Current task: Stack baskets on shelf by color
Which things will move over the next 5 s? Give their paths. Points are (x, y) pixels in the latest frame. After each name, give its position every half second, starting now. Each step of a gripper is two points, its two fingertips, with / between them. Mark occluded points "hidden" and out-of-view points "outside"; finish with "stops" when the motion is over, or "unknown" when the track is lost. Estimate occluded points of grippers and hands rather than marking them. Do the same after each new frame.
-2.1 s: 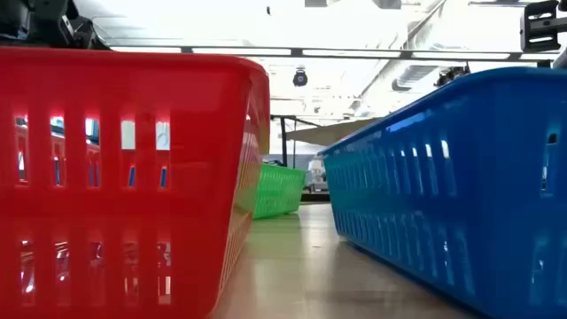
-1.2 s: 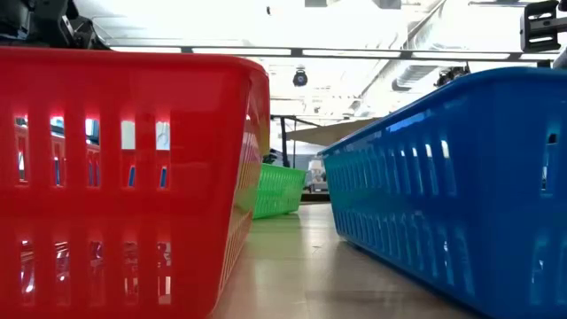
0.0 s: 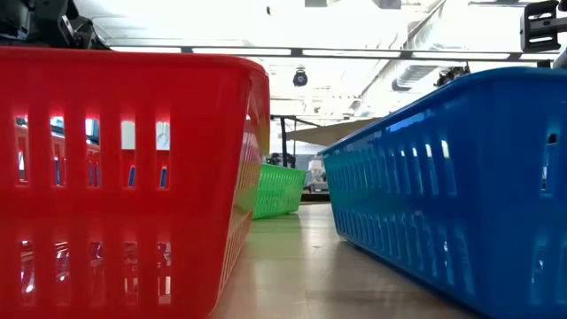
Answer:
robot's right gripper: outside outside outside outside outside outside outside outside outside outside outside/(373, 11)

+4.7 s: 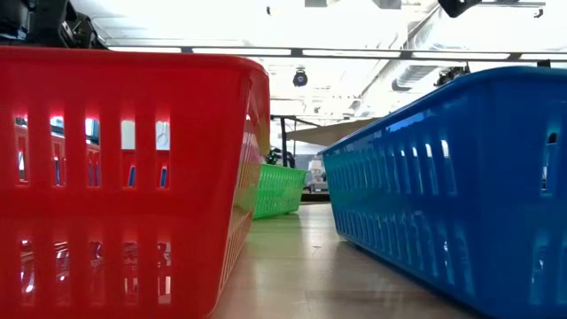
green plastic basket: hidden hidden hidden hidden hidden hidden hidden (369, 163) (356, 126) (337, 53) (361, 57)
robot's right gripper: outside (364, 34)/(379, 48) (372, 70)/(379, 84) (383, 98)/(379, 111) (378, 156)/(376, 161) (396, 183)/(394, 183) (405, 186)/(405, 186) (378, 134)/(378, 134) (358, 80)/(358, 80) (339, 0)/(339, 0) (380, 14)/(380, 14)

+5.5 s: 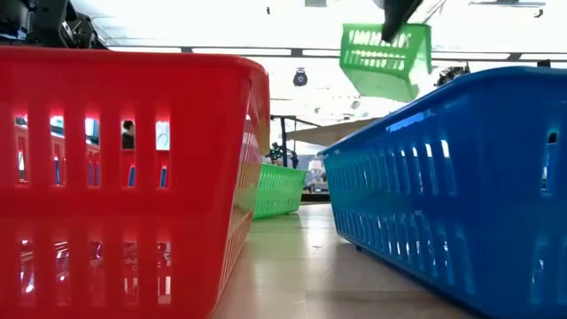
green plastic basket: (386, 61) (419, 68) (451, 75) (484, 82) (484, 83) stops
robot's left gripper: (150, 64)/(148, 58) (150, 64)/(148, 58) (150, 64)/(148, 58) (150, 64)/(148, 58) (150, 64)/(148, 58) (150, 64)/(148, 58) (150, 64)/(148, 58) (150, 64)/(149, 57) (149, 37)/(147, 29) (156, 31)/(155, 24) (144, 67)/(148, 60)
robot's right gripper: (392, 43)/(392, 43) (455, 56)/(455, 56) (447, 57)/(447, 57) (487, 64)/(487, 64) (487, 67)/(487, 67) (488, 66)/(492, 67) (481, 59)/(484, 61) (457, 30)/(461, 33) (434, 17)/(439, 21) (430, 13)/(435, 17) outside

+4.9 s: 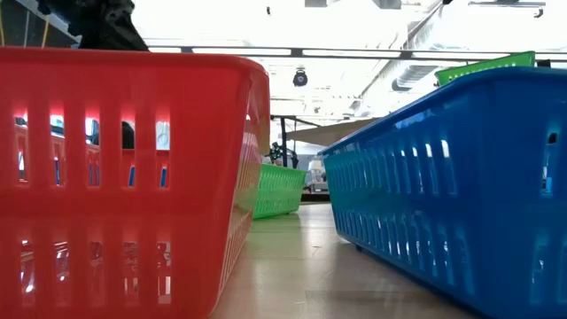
blue plastic basket: (126, 189) (126, 189) (126, 189) (126, 189) (126, 189) (126, 189) (125, 188) (150, 163) hidden (232, 65) (243, 39)
robot's left gripper: (149, 58)/(153, 52) (100, 109)/(107, 106) (76, 132)/(85, 131) (69, 142)/(79, 142) (59, 153)/(78, 153) (59, 168)/(78, 170) (69, 170)/(70, 170) (118, 130)/(119, 130) (178, 83)/(178, 83) (214, 56)/(214, 56) (232, 28)/(232, 28)
robot's right gripper: outside/(446, 2) outside outside outside outside outside outside outside outside outside outside

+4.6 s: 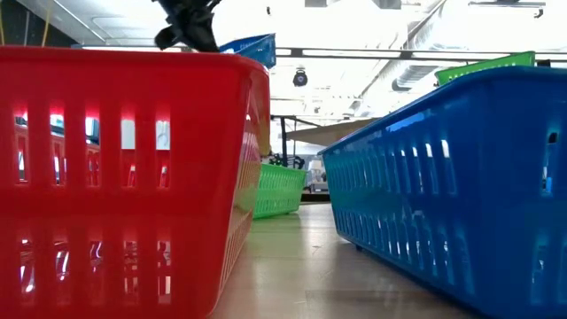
blue plastic basket: (232, 65) (245, 33) (252, 51) (280, 69) (297, 78) (313, 84) (318, 96) (319, 102) (319, 103) (320, 109) (321, 110)
robot's left gripper: (219, 52)/(220, 51) (232, 26)/(232, 26) (236, 45)/(237, 45) (262, 59)/(262, 59) (285, 65)/(285, 65) (298, 76)/(298, 76) (301, 93)/(302, 93) (303, 92)/(304, 92) (303, 92)/(304, 92) (298, 94)/(303, 92) (285, 60)/(288, 56)

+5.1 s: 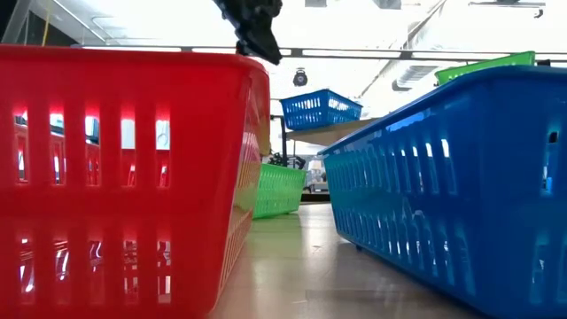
robot's left gripper: (278, 56)/(279, 52) (284, 65)/(284, 61) (294, 100)/(296, 98) (306, 95)/(308, 93) (303, 109)/(306, 109) (290, 101)/(292, 99) (258, 82)/(260, 79) (230, 84)/(232, 81) (175, 105)/(176, 103) (128, 117)/(122, 116) (113, 136)/(106, 136)

